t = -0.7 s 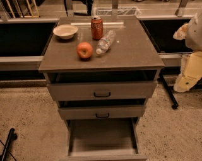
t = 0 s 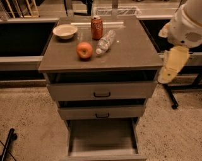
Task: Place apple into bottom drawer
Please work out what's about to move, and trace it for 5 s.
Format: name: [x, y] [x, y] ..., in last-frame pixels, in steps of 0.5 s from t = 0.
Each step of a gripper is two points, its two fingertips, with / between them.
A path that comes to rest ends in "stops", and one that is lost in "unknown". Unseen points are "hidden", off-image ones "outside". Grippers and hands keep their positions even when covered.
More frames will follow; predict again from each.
red apple: [85, 50] [85, 50] [85, 50] [85, 50] [85, 50] [85, 50] [85, 50] [85, 50] [85, 50] [87, 48] [89, 47]
robot gripper: [162, 81]/[160, 35] [123, 68]/[120, 36] [107, 64]/[105, 37] [103, 64]/[101, 37] [95, 60]/[95, 34] [89, 57]/[89, 32] [86, 58]/[86, 33] [83, 60]/[82, 37] [82, 59]/[82, 39] [82, 58]/[83, 40] [85, 58]/[83, 39]

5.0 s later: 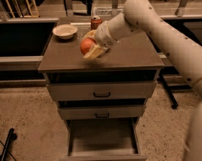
red apple: [89, 47] [99, 66] [110, 86] [117, 91] [118, 98] [119, 109] [119, 119] [118, 128] [116, 138] [113, 143] [109, 141]
robot gripper: [85, 58]/[83, 39] [95, 77]/[93, 59] [106, 96]/[103, 78] [114, 101]/[110, 84] [114, 108]/[111, 92] [114, 118]/[113, 103] [115, 128]/[113, 113] [113, 136]/[113, 122] [111, 145]/[112, 132] [108, 150]/[110, 137] [104, 148]/[105, 136]

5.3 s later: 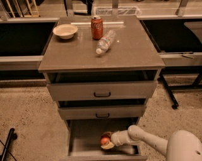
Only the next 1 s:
red apple: [106, 140] [106, 144] [105, 147]
robot gripper: [102, 147]/[102, 135] [102, 151]/[104, 136] [105, 156]/[106, 131]

